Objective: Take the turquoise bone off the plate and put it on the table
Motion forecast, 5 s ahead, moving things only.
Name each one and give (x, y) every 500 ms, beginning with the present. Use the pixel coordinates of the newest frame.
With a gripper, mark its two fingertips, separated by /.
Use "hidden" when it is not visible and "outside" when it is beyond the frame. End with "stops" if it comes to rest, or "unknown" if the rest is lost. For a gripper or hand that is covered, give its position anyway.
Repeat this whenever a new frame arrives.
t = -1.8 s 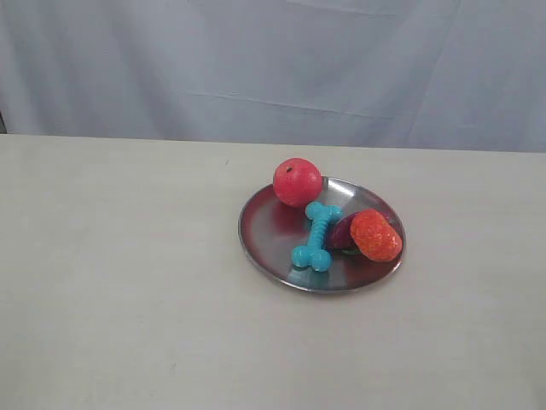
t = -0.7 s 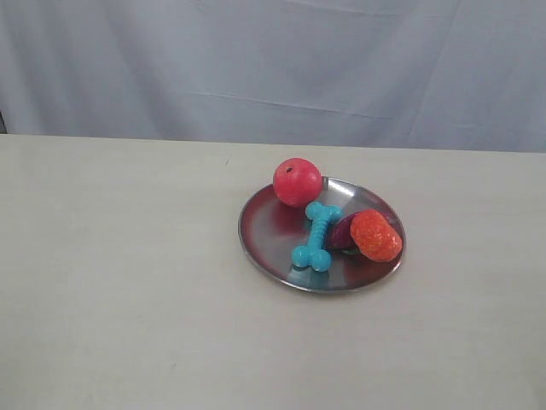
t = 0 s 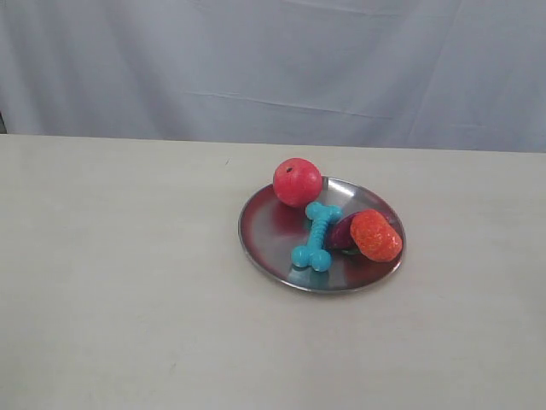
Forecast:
robot's right gripper: outside outside outside (454, 198)/(489, 184) (337, 194)/(392, 168) (301, 217)/(344, 203) (281, 236)/(319, 228) (287, 236)/(326, 232) (296, 227)/(335, 225) (295, 243)/(333, 241) (304, 242)/(324, 240)

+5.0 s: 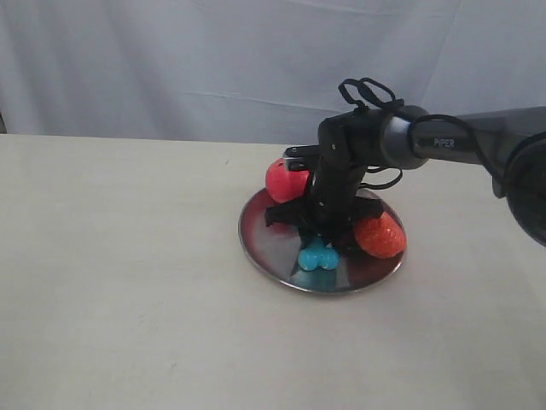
turquoise toy bone: (319, 236) (378, 188) (437, 141) (504, 116) (477, 206) (459, 240) (455, 240) (452, 242) (440, 257) (433, 266) (433, 266)
red toy apple: (289, 181) (304, 180) (318, 180) (330, 180) (340, 181) stops
robot's right gripper: (304, 242)/(324, 240) (305, 189)/(326, 187) (358, 118)/(385, 113) (489, 120)/(519, 116) (474, 210)/(499, 210) (438, 240)/(460, 241) (438, 241)/(460, 241) (438, 243)/(460, 243) (428, 245)/(470, 243) (434, 217)/(477, 215) (530, 58)/(531, 58)

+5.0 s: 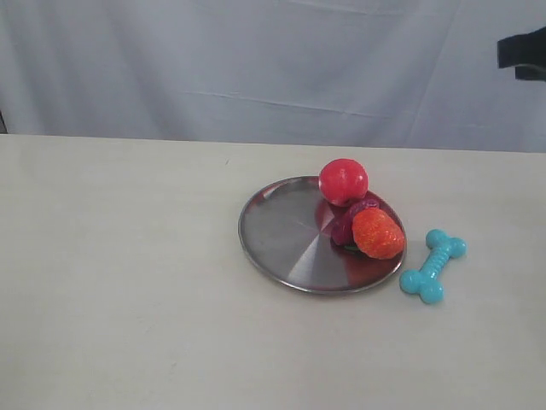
robot's right gripper: (530, 58)/(531, 58) outside outside outside outside outside outside outside outside outside outside

